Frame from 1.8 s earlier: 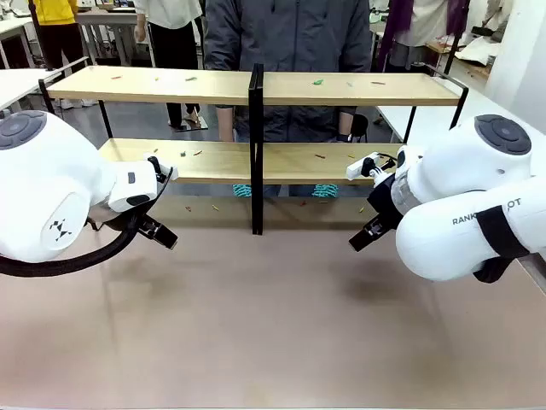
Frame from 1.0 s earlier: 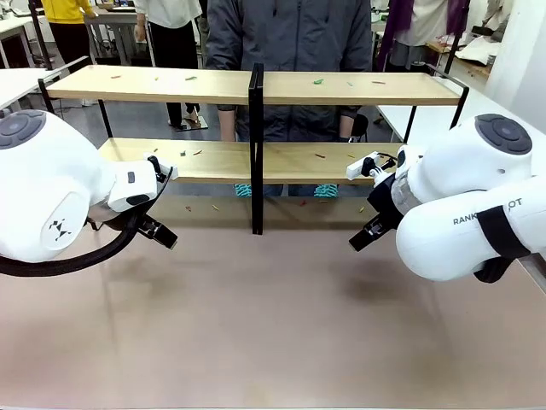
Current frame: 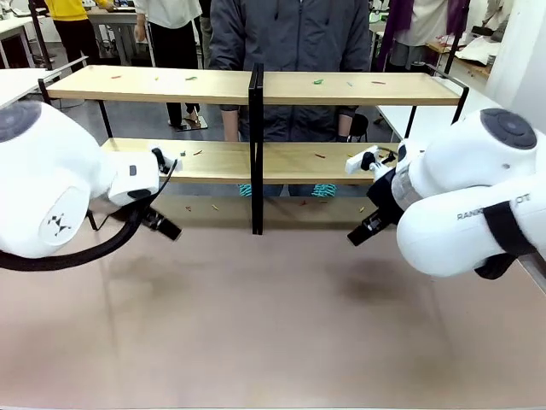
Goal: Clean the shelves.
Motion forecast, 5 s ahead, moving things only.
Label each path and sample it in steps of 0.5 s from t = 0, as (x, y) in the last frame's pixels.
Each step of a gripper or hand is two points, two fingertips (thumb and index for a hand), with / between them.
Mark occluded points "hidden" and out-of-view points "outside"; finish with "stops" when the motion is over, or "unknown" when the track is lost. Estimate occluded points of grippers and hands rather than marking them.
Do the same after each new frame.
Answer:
teal microfiber duster: (247, 185) (249, 184) (263, 170) (289, 140) (297, 136) (268, 178) (267, 178) (276, 162) (295, 72) (270, 9) (245, 3)
left gripper: (177, 238)/(179, 234) (139, 102)/(142, 96) (112, 82)/(115, 76) (96, 70)/(99, 65) outside (7, 41)/(8, 37) (17, 41)/(18, 36) (34, 48)/(36, 43) (69, 72)/(71, 66) (75, 60)/(77, 55) (73, 39)/(74, 34)
right gripper: (353, 243)/(350, 238) (423, 124)/(421, 117) (453, 107)/(450, 100) (471, 97)/(468, 91) outside outside outside (534, 19)/(533, 13) (534, 18)/(533, 13) (532, 18)/(531, 12) (528, 12)/(527, 7)
hand on the left: (240, 166)/(235, 174) (242, 163)/(237, 172) (249, 149)/(244, 158) (264, 125)/(261, 135) (269, 121)/(267, 131) (251, 151)/(246, 160) (250, 151)/(245, 161) (255, 140)/(252, 150) (276, 64)/(281, 75) (269, 1)/(278, 10) (245, 1)/(260, 3)

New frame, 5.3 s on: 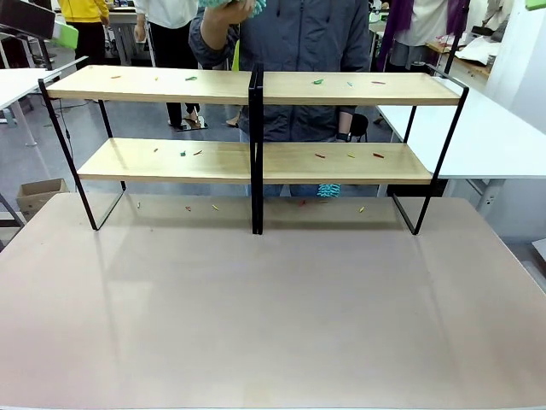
teal microfiber duster: (229, 2) (211, 11) (208, 10) (207, 11) (207, 12) (208, 15) (207, 14) (206, 14) (206, 14) (205, 15) (204, 19)
left gripper: (75, 41)/(77, 36) (73, 37)/(74, 32) (73, 37)/(74, 32) (73, 37)/(74, 32) (73, 37)/(74, 32) (73, 37)/(74, 32) (74, 35)/(72, 34) (80, 25)/(64, 44) (75, 0)/(74, 41) (132, 1)/(126, 50) (188, 3)/(179, 46)
right gripper: (526, 4)/(526, 1) (518, 6)/(517, 2) (467, 26)/(469, 32) (438, 48)/(440, 55) (408, 71)/(410, 77) (404, 70)/(407, 77) stops
hand on the left: (232, 3)/(253, 2) (229, 13)/(253, 6) (227, 12)/(250, 5) (227, 12)/(249, 4) (226, 12)/(248, 4) (227, 14)/(249, 5) (226, 13)/(247, 5) (225, 13)/(246, 4) (224, 13)/(246, 4) (224, 15)/(245, 6) (225, 19)/(247, 10)

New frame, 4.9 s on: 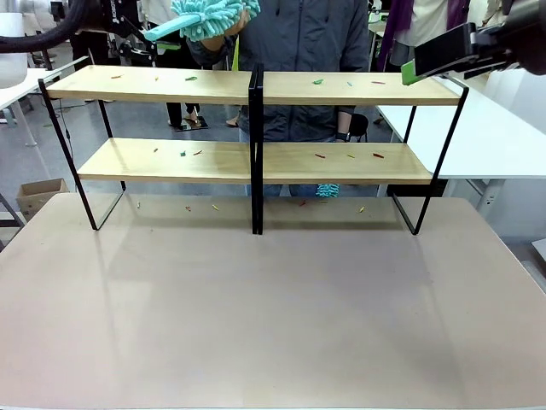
teal microfiber duster: (204, 19) (206, 19) (203, 17) (191, 16) (142, 3) (44, 1) (49, 56) (50, 79) (43, 90) (2, 31) hidden
teal microfiber duster: (328, 186) (328, 186) (329, 186) (333, 186) (336, 188) (336, 191) (337, 194) (323, 179) (305, 160) (279, 146) (221, 124)
left gripper: (189, 3)/(180, 47) (184, 2)/(175, 44) (189, 3)/(183, 34) (174, 13)/(172, 25) (125, 2)/(124, 9) outside outside outside outside outside outside
hand on the left: (224, 19)/(247, 10) (226, 20)/(248, 11) (224, 20)/(246, 13) (230, 44)/(247, 40) (249, 138)/(247, 145) (235, 180)/(231, 189) (241, 188)/(237, 195) (261, 168)/(256, 177) (283, 143)/(276, 153) (264, 114)/(259, 124) (226, 87)/(216, 93)
hand on the right: (333, 166)/(337, 174) (333, 166)/(337, 174) (334, 166)/(339, 174) (338, 167)/(343, 176) (342, 171)/(346, 180) (340, 181)/(346, 189) (335, 188)/(346, 194) (328, 173)/(337, 180) (321, 152)/(324, 162) (327, 157)/(331, 166) (354, 162)/(358, 171)

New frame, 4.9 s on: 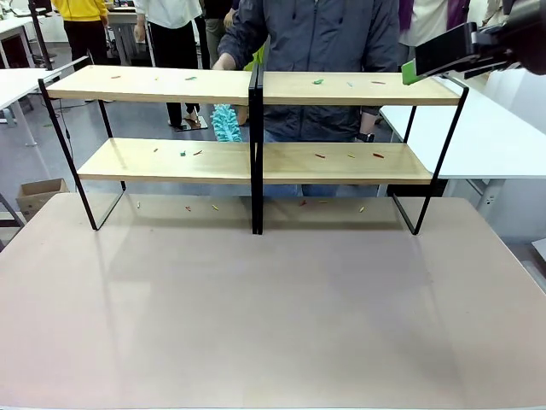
teal microfiber duster: hidden hidden (81, 251) (134, 259) (201, 270) (245, 288) (249, 293) (278, 273) (287, 251) (287, 233) (294, 224)
teal microfiber duster: (226, 120) (202, 141) (178, 162) hidden hidden hidden hidden hidden hidden hidden hidden
small pale green scrap: (138, 205) hidden hidden hidden hidden hidden hidden hidden hidden (73, 220) (73, 220)
small red scrap: (188, 208) hidden hidden hidden hidden hidden hidden hidden hidden (73, 216) (73, 216)
small yellow scrap: (215, 208) hidden hidden hidden hidden hidden hidden hidden hidden (78, 214) (78, 214)
left gripper: outside outside outside outside outside (210, 340)/(214, 329) (214, 345)/(218, 334) (258, 321)/(254, 315) (280, 294)/(272, 292) (288, 271)/(279, 270) (296, 259)/(287, 258)
hand on the left: (229, 83)/(219, 88) (218, 105)/(205, 111) (207, 128)/(191, 134) (195, 139)/(179, 144) (184, 147)/(169, 151) (172, 150)/(157, 153) (188, 149)/(171, 151) outside outside outside outside
hand on the right: (355, 162)/(359, 172) (349, 160)/(352, 169) (342, 157)/(345, 167) (344, 155)/(346, 166) (346, 154)/(350, 165) (348, 154)/(352, 164) (350, 154)/(353, 164) (345, 157)/(348, 167) (339, 165)/(343, 174) (333, 178)/(337, 186) (333, 183)/(336, 191)

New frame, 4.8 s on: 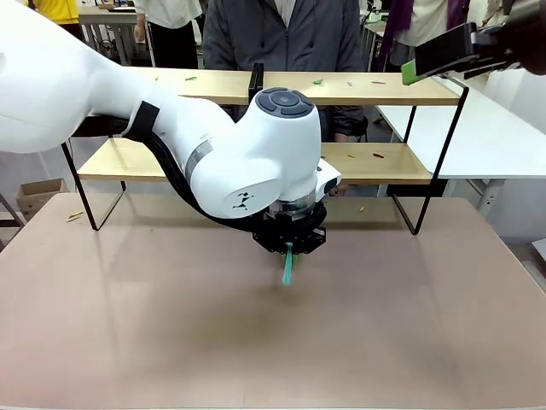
teal microfiber duster: (293, 227) (295, 220) (297, 212) (303, 208) (333, 220) (356, 236) (357, 261) (339, 259) (314, 235) (288, 211) (267, 219)
teal microfiber duster: hidden hidden hidden hidden hidden (104, 176) (137, 155) hidden hidden hidden hidden
small yellow scrap: (362, 209) (362, 209) (362, 209) (362, 209) hidden hidden hidden hidden hidden (447, 331) (447, 331)
small blue scrap: hidden hidden hidden (183, 154) hidden (101, 249) stops
small red scrap: hidden hidden hidden (197, 153) hidden hidden (92, 256) stops
left gripper: (294, 262)/(286, 261) (298, 254)/(289, 254) (302, 246)/(292, 246) (308, 242)/(298, 241) (326, 254)/(319, 250) (335, 268)/(329, 261) (318, 283)/(315, 273) (291, 285)/(291, 274) (267, 276)/(266, 266) (242, 268)/(241, 258) (210, 275)/(209, 264)
hand on the left: outside outside (189, 70)/(178, 75) (199, 66)/(187, 71) (181, 73)/(167, 76) (169, 79)/(156, 83) outside outside outside (234, 187)/(231, 195) (232, 179)/(227, 187)
hand on the right: (332, 187)/(334, 195) (335, 178)/(338, 186) (338, 168)/(341, 177) (341, 165)/(344, 174) (340, 163)/(344, 173) (339, 161)/(342, 170) (341, 158)/(344, 168) (340, 161)/(343, 170) (335, 166)/(338, 175) (329, 172)/(333, 180) (329, 170)/(333, 179)

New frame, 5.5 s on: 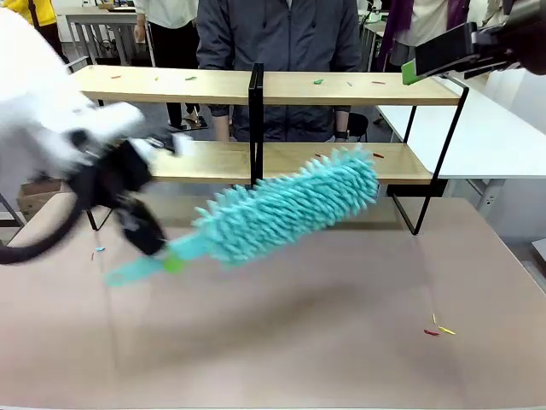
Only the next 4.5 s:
teal microfiber duster: (252, 219) (81, 90) hidden hidden hidden hidden hidden (66, 41) (136, 46) (174, 58)
teal microfiber duster: hidden (292, 111) (303, 118) (328, 127) (375, 129) (383, 124) (334, 139) (260, 184) hidden hidden
small red scrap: (320, 155) (320, 155) hidden hidden hidden hidden (433, 220) stops
small yellow scrap: hidden (351, 156) (351, 156) (351, 156) hidden hidden (430, 214) stops
small dark red scrap: (378, 155) (378, 155) (378, 155) (378, 155) hidden hidden (427, 214) stops
left gripper: (175, 270)/(174, 258) outside outside outside outside outside outside (58, 76)/(50, 81) (120, 82)/(110, 84) (160, 89)/(150, 89)
hand on the left: (232, 167)/(227, 175) (251, 106)/(246, 115) (286, 81)/(280, 89) (327, 81)/(320, 88) (347, 83)/(340, 91) (343, 86)/(337, 94) (295, 114)/(289, 123) (244, 161)/(238, 170) (234, 179)/(229, 187) (232, 187)/(229, 195)
hand on the right: (332, 162)/(335, 172) (338, 162)/(341, 171) (344, 159)/(348, 168) (350, 145)/(352, 154) (358, 108)/(353, 116) (366, 128)/(363, 136) (354, 158)/(358, 167) (341, 173)/(343, 182) (331, 185)/(332, 194) (333, 187)/(334, 194)

